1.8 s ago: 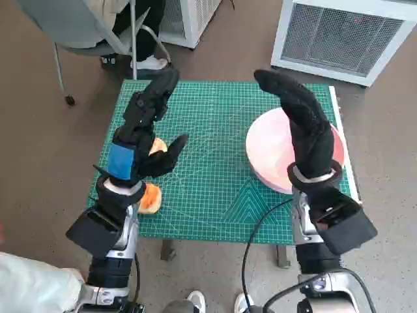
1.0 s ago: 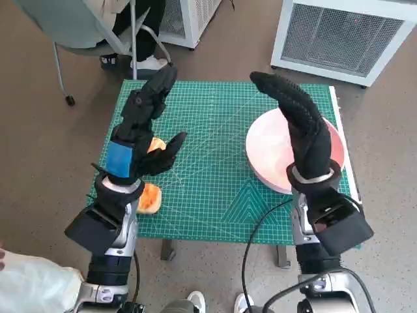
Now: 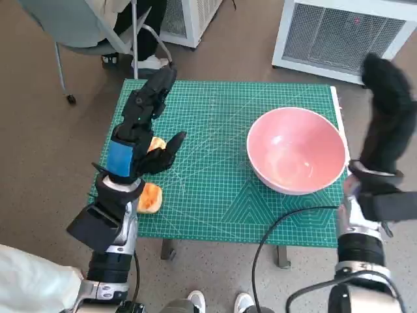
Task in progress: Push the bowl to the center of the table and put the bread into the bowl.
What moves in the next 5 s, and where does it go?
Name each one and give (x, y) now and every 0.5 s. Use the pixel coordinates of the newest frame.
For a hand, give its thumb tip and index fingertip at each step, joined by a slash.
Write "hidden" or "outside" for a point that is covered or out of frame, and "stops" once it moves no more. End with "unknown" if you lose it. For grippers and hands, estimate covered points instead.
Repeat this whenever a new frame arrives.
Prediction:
pink bowl: (295, 151) (295, 151) (292, 151) (282, 151) (273, 151) (263, 151) (252, 151) (240, 151) (236, 151) stops
left robot hand: (184, 132)/(174, 68) (183, 133)/(173, 67) (181, 134)/(171, 68) (178, 136)/(167, 71) (175, 138)/(164, 75) (169, 141)/(158, 79) (160, 145)/(148, 85) (150, 149)/(138, 90) (141, 167)/(136, 110) (131, 194)/(140, 138) (125, 224)/(146, 170)
right robot hand: (378, 101)/(368, 57) (398, 113)/(379, 83) (402, 120)/(377, 101) (381, 120)/(356, 106) (360, 120)/(335, 111) (344, 116)/(318, 111) (335, 108)/(309, 103) (326, 100)/(300, 96) (313, 95)/(284, 83) (297, 93)/(263, 67) (283, 96)/(244, 60)

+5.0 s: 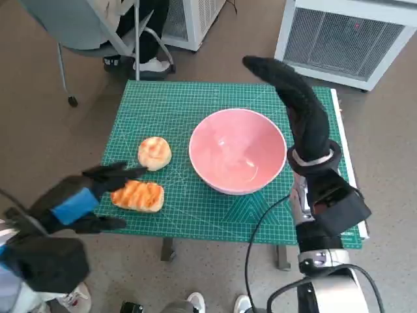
oblong ridged bread: (136, 197) (136, 197) (136, 197) (136, 197) (136, 200) (136, 199) (139, 174) (183, 133) (201, 138) (220, 144) (230, 155)
left robot hand: (125, 224)/(146, 170) (129, 228)/(156, 177) (128, 224)/(155, 174) (128, 219)/(154, 172) (130, 219)/(154, 183) (129, 217)/(155, 184) (130, 192)/(159, 158) (171, 150)/(203, 116) (190, 154)/(222, 119) (210, 158)/(240, 121) (201, 148)/(236, 104)
right robot hand: (283, 96)/(244, 60) (281, 96)/(241, 61) (282, 98)/(243, 63) (282, 100)/(244, 65) (282, 101)/(244, 66) (283, 101)/(245, 67) (284, 102)/(246, 68) (286, 102)/(251, 68) (291, 103)/(259, 69) (296, 104)/(266, 70) (295, 105)/(265, 71)

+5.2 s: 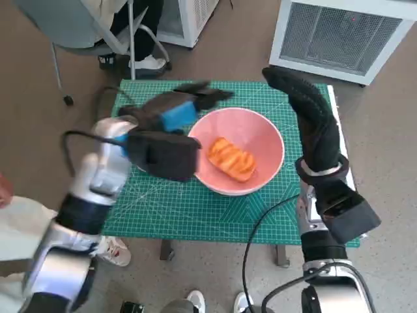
round bread bun: (152, 153) (152, 153) (152, 153) (152, 153) (152, 153) (152, 153) (149, 148) (152, 123) (188, 108) (226, 128) (227, 139)
left robot hand: (194, 143)/(233, 95) (152, 137)/(173, 77) (129, 142)/(142, 85) (138, 158)/(152, 108) (150, 169)/(163, 125) (151, 170)/(166, 133) (147, 164)/(163, 132) (150, 141)/(167, 109) (184, 127)/(207, 91) (220, 146)/(248, 111) (221, 155)/(245, 112)

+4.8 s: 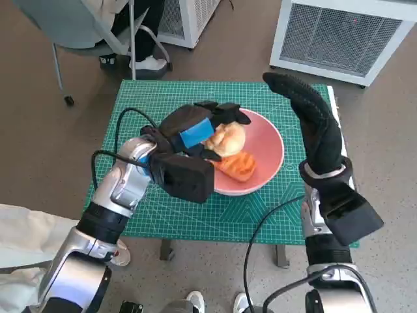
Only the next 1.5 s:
round bread bun: (226, 138) (229, 139) (231, 140) (238, 137)
left robot hand: (220, 158)/(250, 122) (222, 150)/(238, 96) (224, 141)/(227, 70) (220, 134)/(208, 59)
right robot hand: (296, 108)/(264, 76) (297, 107)/(267, 73) (298, 106)/(270, 70) (299, 99)/(271, 61)

